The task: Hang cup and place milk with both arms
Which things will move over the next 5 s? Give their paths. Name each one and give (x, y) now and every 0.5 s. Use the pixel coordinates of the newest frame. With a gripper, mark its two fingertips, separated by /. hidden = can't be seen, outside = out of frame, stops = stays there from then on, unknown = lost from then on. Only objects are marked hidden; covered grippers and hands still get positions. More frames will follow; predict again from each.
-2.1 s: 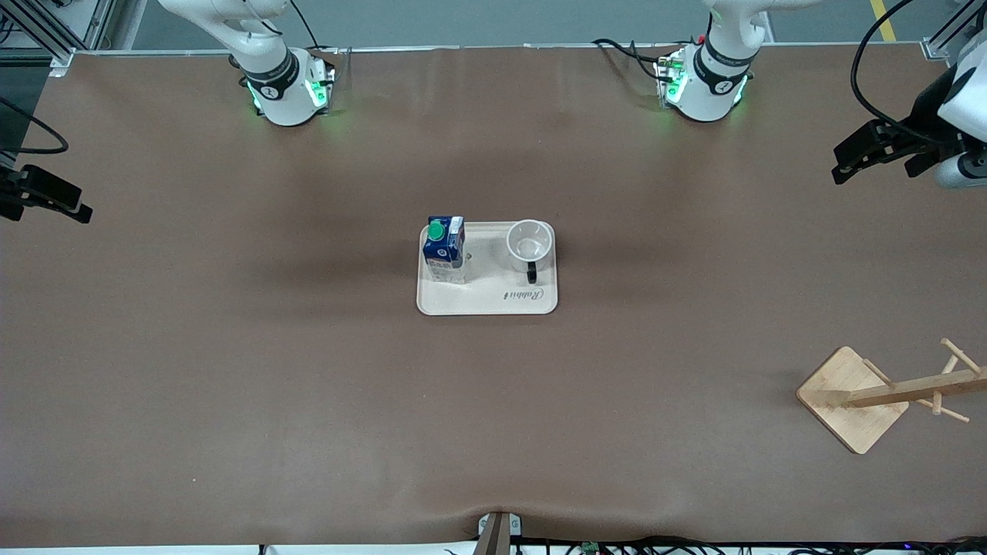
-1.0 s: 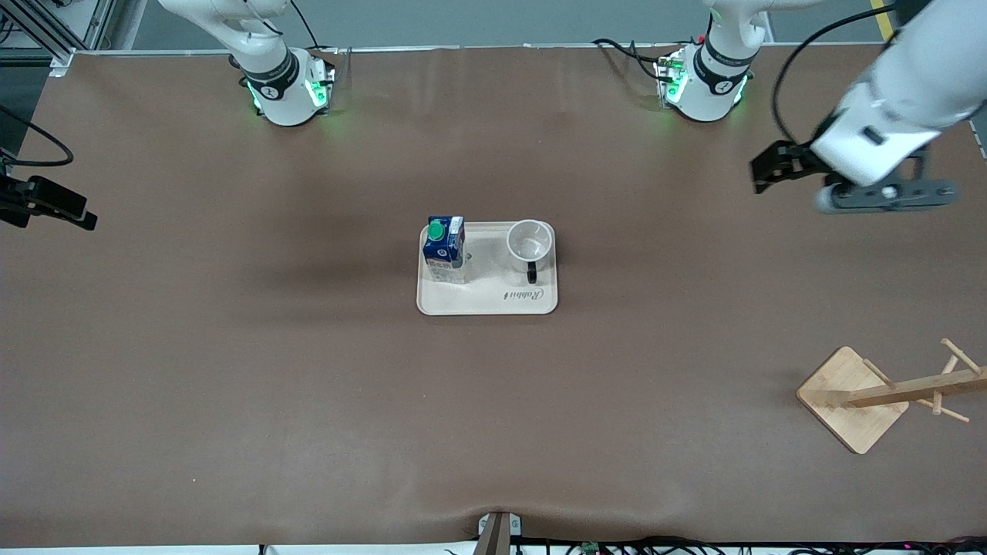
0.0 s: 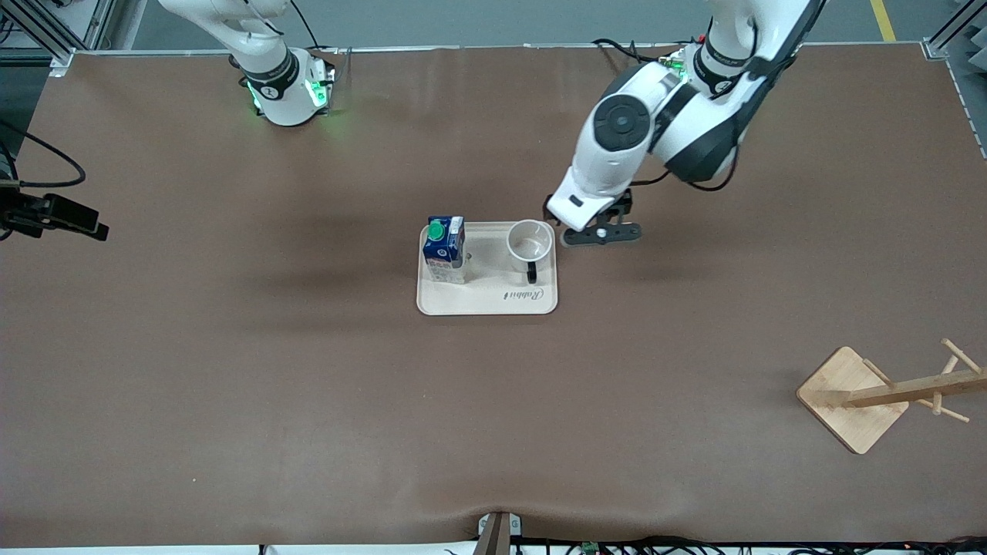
white smiley mug with black handle: (529, 245) (529, 245) (525, 244) (562, 259) (628, 285) (706, 304) (783, 317) (823, 323) (862, 327) (891, 322) (911, 320)
robot's left gripper: (559, 220)/(604, 217) (539, 238)/(570, 233) (537, 234)/(551, 232) (554, 254)/(557, 254) (636, 269)/(640, 268) (739, 298)/(743, 297) (819, 306)/(823, 306) (863, 309)/(867, 308) (886, 318)/(890, 317) (921, 317)/(924, 316) (943, 312)/(947, 312)
robot's right gripper: (44, 232)/(104, 234) (50, 240)/(109, 243) (64, 252)/(121, 255) (86, 265)/(140, 268) (95, 276)/(148, 279) (107, 287)/(156, 291) (141, 297)/(186, 302) (234, 259)/(277, 270) (301, 248)/(348, 257) (389, 226)/(433, 242) (435, 220)/(478, 229)

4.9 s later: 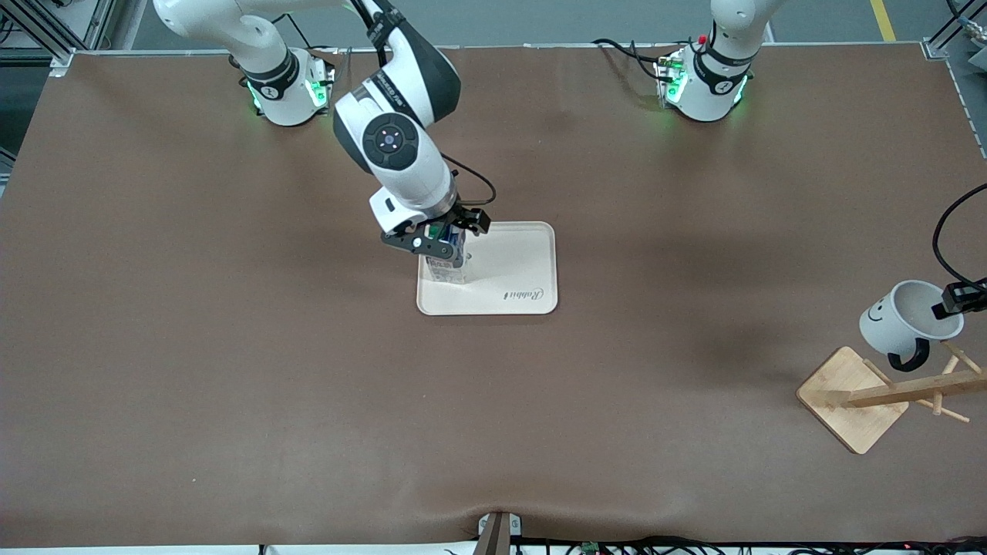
white smiley mug with black handle: (907, 321) (926, 315) (941, 310) (942, 312) (933, 334) (925, 355) (919, 367) (919, 368) (922, 359) stops
blue and white milk carton: (444, 250) (444, 250) (444, 250) (444, 250) (446, 251) (429, 253) (366, 271) (270, 295) (214, 290) (222, 278) (219, 276)
robot's left gripper: (939, 313)/(942, 313) (969, 306)/(973, 306) (983, 301)/outside (977, 306)/(981, 306) (946, 313)/(982, 311) (897, 302)/(948, 292) (847, 276)/(905, 262) (814, 259)/(876, 246) (810, 242)/(875, 230) (801, 227)/(868, 212) (832, 194)/(900, 183)
robot's right gripper: (434, 220)/(476, 230) (423, 228)/(467, 236) (419, 230)/(464, 238) (420, 228)/(464, 237) (427, 233)/(470, 241) (428, 234)/(452, 240) (363, 251)/(390, 258) (231, 291)/(257, 295) (175, 281)/(199, 282) (192, 268)/(214, 269) (181, 265)/(216, 267)

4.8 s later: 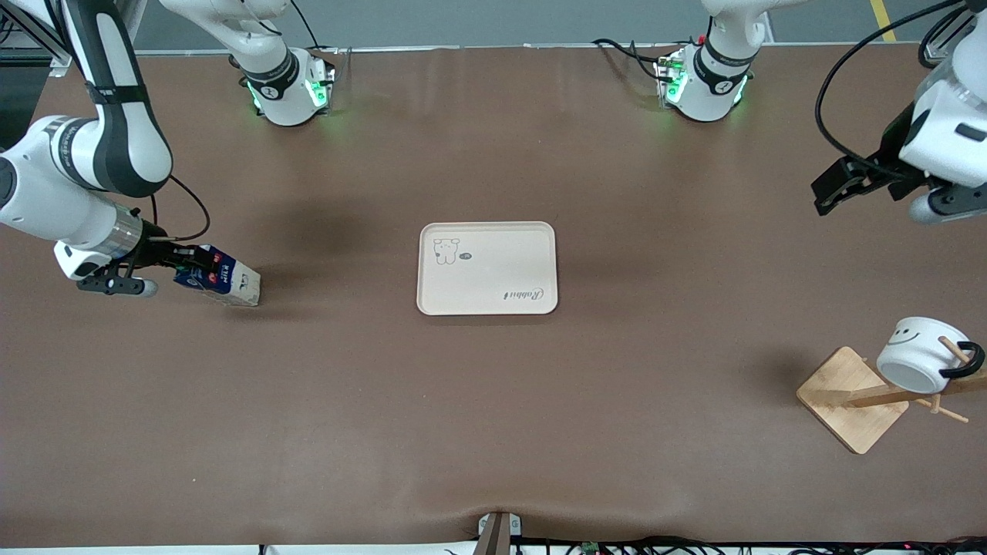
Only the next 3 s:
robot's left gripper: (821, 210)/(888, 196) (841, 166)/(909, 157) (839, 166)/(907, 157) (838, 165)/(906, 156) (833, 164)/(901, 156) (838, 162)/(907, 156) (841, 161)/(911, 156)
robot's right gripper: (184, 267)/(214, 268) (175, 249)/(215, 250) (100, 253)/(150, 253) (34, 239)/(91, 238) (22, 198)/(81, 200) (40, 196)/(98, 198) (30, 195)/(93, 198)

